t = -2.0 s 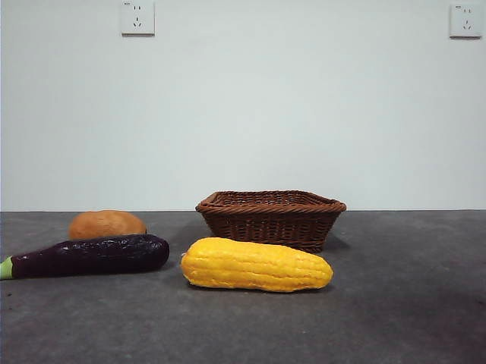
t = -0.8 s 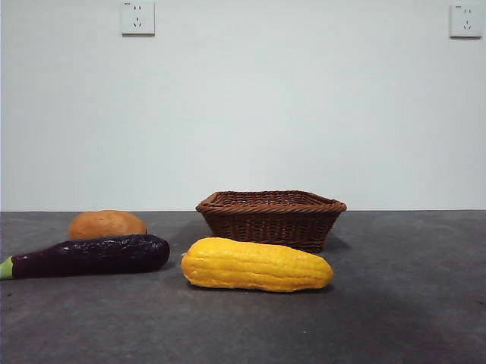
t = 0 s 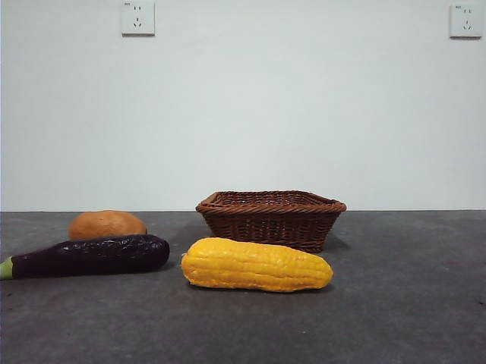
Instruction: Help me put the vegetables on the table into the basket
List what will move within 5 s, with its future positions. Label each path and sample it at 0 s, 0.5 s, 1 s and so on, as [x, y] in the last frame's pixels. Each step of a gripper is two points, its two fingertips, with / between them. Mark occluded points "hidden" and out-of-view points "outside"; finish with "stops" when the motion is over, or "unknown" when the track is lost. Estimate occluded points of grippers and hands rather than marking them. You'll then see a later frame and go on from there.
brown wicker basket: [271, 220] [271, 220] [271, 220] [271, 220] [271, 220] [271, 220] [279, 208] [321, 121] [358, 29] [385, 13] [437, 63]
left gripper: outside outside outside outside outside outside outside outside outside [11, 3]/[20, 37] [64, 23]/[73, 60]
right gripper: outside outside [409, 5]/[472, 53] [363, 59]/[421, 94] [303, 149]/[352, 165] [293, 202]/[335, 209] [313, 194]/[320, 196] [337, 97]/[345, 99] outside outside outside

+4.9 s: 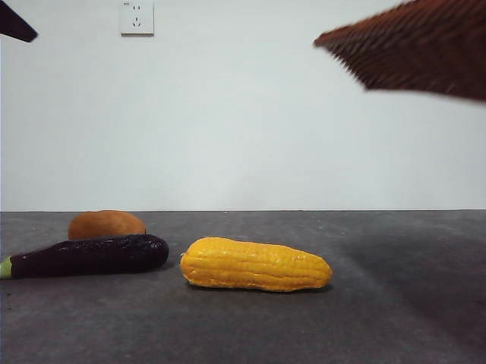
brown wicker basket: [440, 45] [429, 104] [437, 89] [437, 80] [438, 81] [444, 104] [450, 147] [415, 168] [309, 170] [257, 181] [267, 194]
yellow corn cob: [255, 265] [255, 265] [255, 265] [255, 265] [253, 267] [241, 238] [183, 114] [156, 32] [193, 43] [240, 140] [263, 204]
left gripper: [19, 0]/[33, 38] [176, 81]/[170, 114] [235, 208]/[226, 210] [246, 263]/[236, 253] [241, 275]/[235, 265] [229, 238]/[224, 232] [173, 110]/[165, 112] [146, 25]/[135, 34] [182, 34]/[170, 44] [222, 133]/[208, 134] [230, 147]/[211, 161]
right gripper: outside outside outside outside outside outside outside [406, 126]/[415, 128] [344, 131]/[353, 133] [298, 141]/[308, 143] [302, 152]/[312, 152]

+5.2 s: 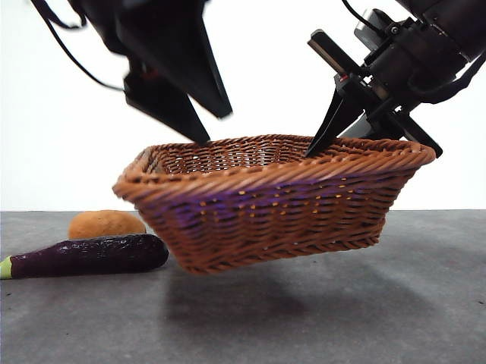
brown wicker basket: [272, 199] [345, 64] [372, 37] [373, 41] [378, 57] [375, 116] [324, 177] [277, 180] [279, 180] [305, 131] [356, 41]
yellow corn cob: [267, 209] [343, 66] [384, 31] [385, 35] [389, 54] [379, 125] [319, 190] [273, 190] [275, 192] [303, 137] [360, 39]
orange-brown potato: [107, 228] [107, 228] [107, 228] [106, 228] [100, 202] [100, 110] [187, 66] [247, 123] [250, 149] [240, 149] hidden
left gripper: [226, 114]/[204, 142] [94, 94]/[77, 93] [109, 184]/[93, 181] [110, 223]/[101, 218] [110, 210]/[102, 206] [111, 114]/[99, 117] [199, 68]/[180, 79] [263, 130]/[238, 135] [249, 119]/[215, 131] [164, 65]/[139, 89] [113, 150]/[100, 162]
right gripper: [305, 156]/[315, 157] [364, 26]/[374, 28] outside outside outside [385, 78]/[395, 81] [336, 136]/[346, 138] [297, 137]/[307, 139] [299, 137]/[309, 140] [298, 136]/[308, 138] outside

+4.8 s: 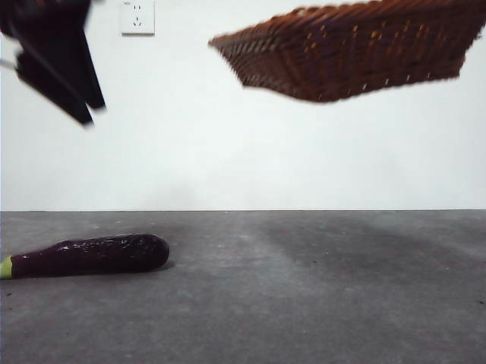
brown wicker basket: [352, 45] [362, 33] [363, 35] [372, 47] [379, 154] [305, 179] [284, 186] [280, 184] [293, 166] [370, 139] [405, 201]
yellow corn cob: [353, 45] [372, 27] [373, 29] [383, 42] [377, 164] [301, 190] [270, 198] [266, 197] [280, 178] [360, 148] [406, 210]
orange-brown potato: hidden hidden hidden hidden [355, 145] [277, 139] [229, 146] [222, 146] [229, 137] [314, 118] [368, 186]
purple eggplant: [88, 256] [88, 256] [88, 256] [74, 239] [70, 72] [157, 55] hidden hidden hidden hidden hidden
left gripper: [100, 107]/[88, 124] [133, 223]/[119, 227] [126, 263]/[116, 255] [113, 241]/[106, 236] [102, 61]/[94, 67] [183, 53]/[178, 50] [217, 150]/[231, 146] [237, 131]/[244, 122] outside outside outside
right gripper: outside outside outside outside [387, 127]/[397, 129] [316, 121]/[327, 123] [292, 125]/[302, 127] [288, 129]/[299, 129] [301, 120]/[311, 121] [384, 101]/[393, 102] [423, 167]/[431, 168]

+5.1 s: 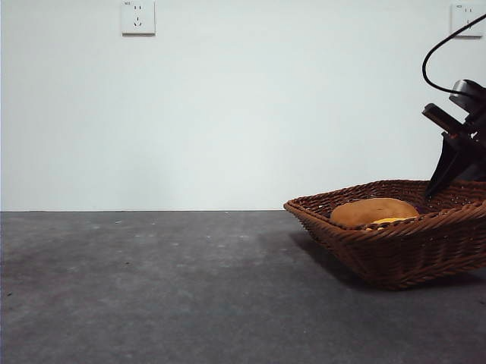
brown wicker basket: [406, 231] [424, 239] stops
orange-brown potato: [374, 217] [398, 218] [402, 221] stops
right gripper: [425, 197]/[433, 198] [458, 214]/[466, 215] [452, 220]/[484, 227] [450, 79]/[483, 98] outside outside outside outside outside outside outside

